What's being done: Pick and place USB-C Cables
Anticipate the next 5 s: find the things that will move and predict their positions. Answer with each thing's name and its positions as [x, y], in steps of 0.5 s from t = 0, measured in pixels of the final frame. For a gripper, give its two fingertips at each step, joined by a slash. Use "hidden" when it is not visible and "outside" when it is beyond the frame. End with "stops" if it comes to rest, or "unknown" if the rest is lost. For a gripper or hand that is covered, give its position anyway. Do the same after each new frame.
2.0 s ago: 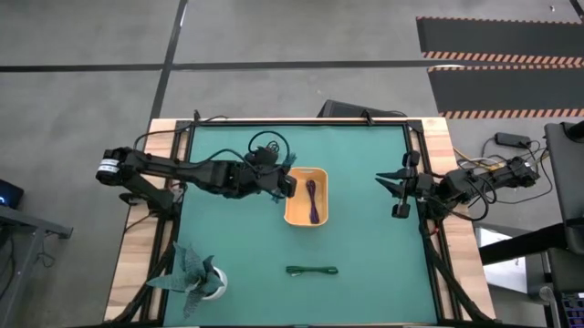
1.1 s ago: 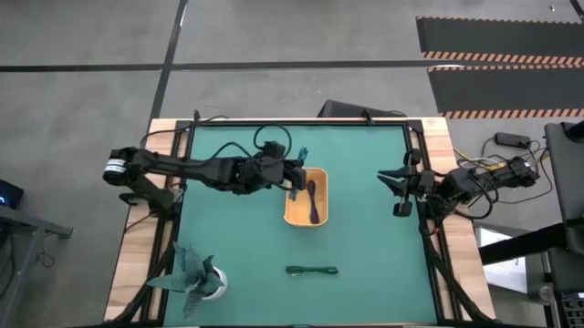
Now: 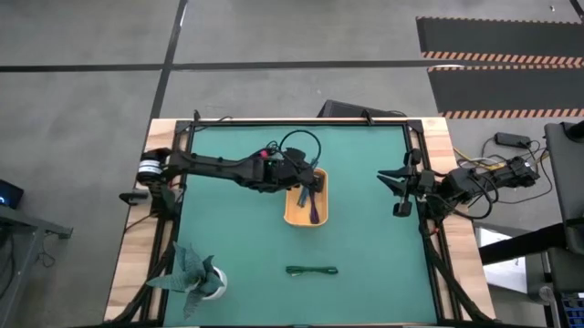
blue coiled cable: [308, 182] [307, 185] [303, 190] [301, 194] stops
robot's left gripper: [313, 171]/[314, 171] [312, 173]/[313, 174] [306, 179]/[307, 179] [302, 183]/[303, 183] [308, 185]/[308, 185] stops

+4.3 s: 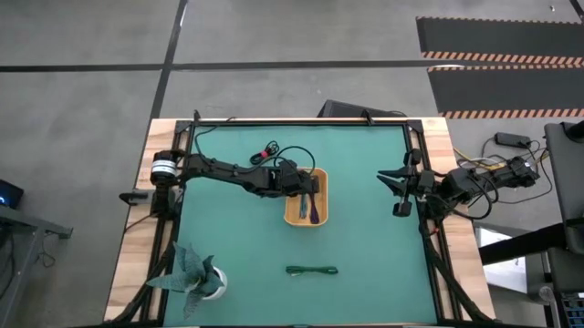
robot's left gripper: [308, 185]/[308, 185] [307, 185]/[308, 185] [307, 185]/[309, 185] [307, 185]/[309, 185] [307, 185]/[309, 185] [307, 185]/[309, 185] [307, 185]/[309, 185] [307, 185]/[309, 185] [304, 185]/[311, 185] [308, 183]/[316, 185] [305, 171]/[310, 179]

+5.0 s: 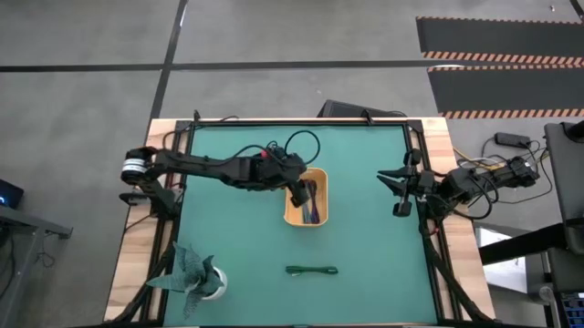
robot's left gripper: [305, 171]/[310, 179] [299, 164]/[302, 174] [290, 150]/[293, 159] [275, 145]/[279, 153] [270, 147]/[274, 155] [266, 149]/[270, 156] [264, 151]/[268, 158] [264, 155]/[265, 156] [265, 156]/[265, 156] [263, 147]/[263, 147] [255, 148]/[264, 153]

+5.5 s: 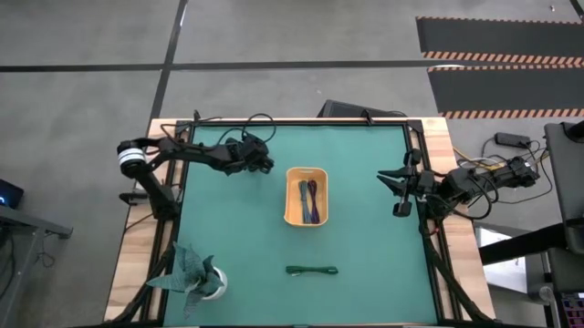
black coiled cable with red tie: hidden hidden hidden hidden [287, 164] [293, 183] [297, 195] [300, 208] [295, 209] [291, 208] [290, 205]
robot's left gripper: [254, 149]/[265, 154] [258, 153]/[267, 158] [260, 154]/[263, 155] [265, 142]/[268, 144] [289, 160]/[292, 165] [297, 178]/[299, 183] [310, 191]/[311, 196] [309, 206]/[309, 211] [305, 207]/[305, 212] [297, 205]/[297, 211] [297, 200]/[297, 206]
robot's right gripper: [376, 176]/[376, 174] [376, 176]/[376, 174] [376, 176]/[376, 174] [376, 176]/[376, 174] [375, 178]/[375, 176] [376, 178]/[376, 176] [377, 187]/[377, 185] [364, 196]/[364, 194] [335, 207]/[335, 205] [310, 204]/[311, 201] [312, 200]/[312, 196]

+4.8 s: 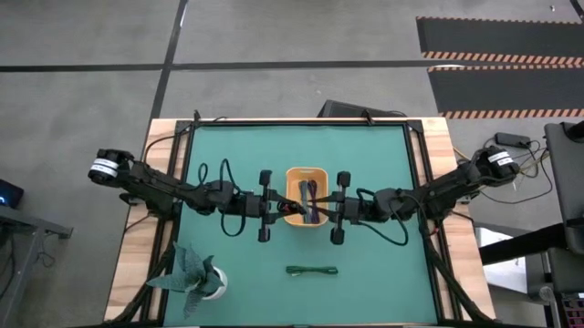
black coiled cable with red tie: [289, 208] [291, 199] [291, 195] [291, 194] [292, 195] [295, 194] [301, 189] [306, 188] [310, 191] [309, 196] [308, 198]
robot's left gripper: [297, 204]/[296, 210] [297, 192]/[297, 198] [296, 187]/[297, 192] [296, 187]/[297, 193] [296, 187]/[297, 194] [292, 180]/[295, 195] [271, 169]/[276, 185] [249, 154]/[257, 170] [248, 155]/[256, 171] [244, 153]/[253, 169] [229, 147]/[238, 163]
robot's right gripper: [310, 201]/[311, 199] [310, 203]/[312, 189] [294, 199]/[300, 180] [287, 195]/[291, 183] [289, 189]/[290, 187] [291, 186]/[291, 185] [292, 172]/[292, 170] [292, 168]/[293, 167] [301, 174]/[302, 174] [297, 183]/[298, 183] [297, 185]/[299, 185]

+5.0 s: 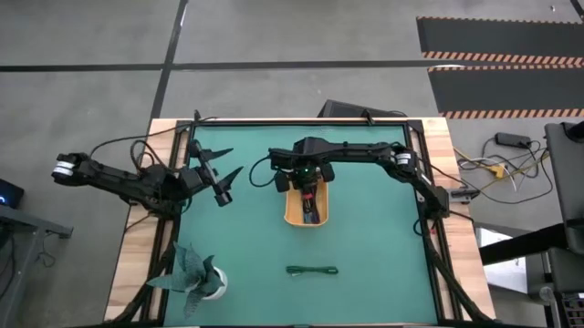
robot's left gripper: [229, 147]/[238, 163] [224, 146]/[233, 162] [223, 146]/[232, 161] [222, 147]/[231, 163] [223, 147]/[231, 163] [224, 148]/[233, 164] [235, 156]/[242, 173] [249, 170]/[253, 188] [261, 180]/[263, 197] stops
robot's right gripper: [297, 185]/[299, 185] [297, 186]/[299, 185] [297, 186]/[299, 185] [297, 187]/[301, 186] [298, 186]/[306, 184] [298, 185]/[306, 181] [301, 198]/[305, 191] [299, 207]/[300, 201] [307, 221]/[307, 217] [308, 246]/[308, 242] [308, 271]/[308, 266]

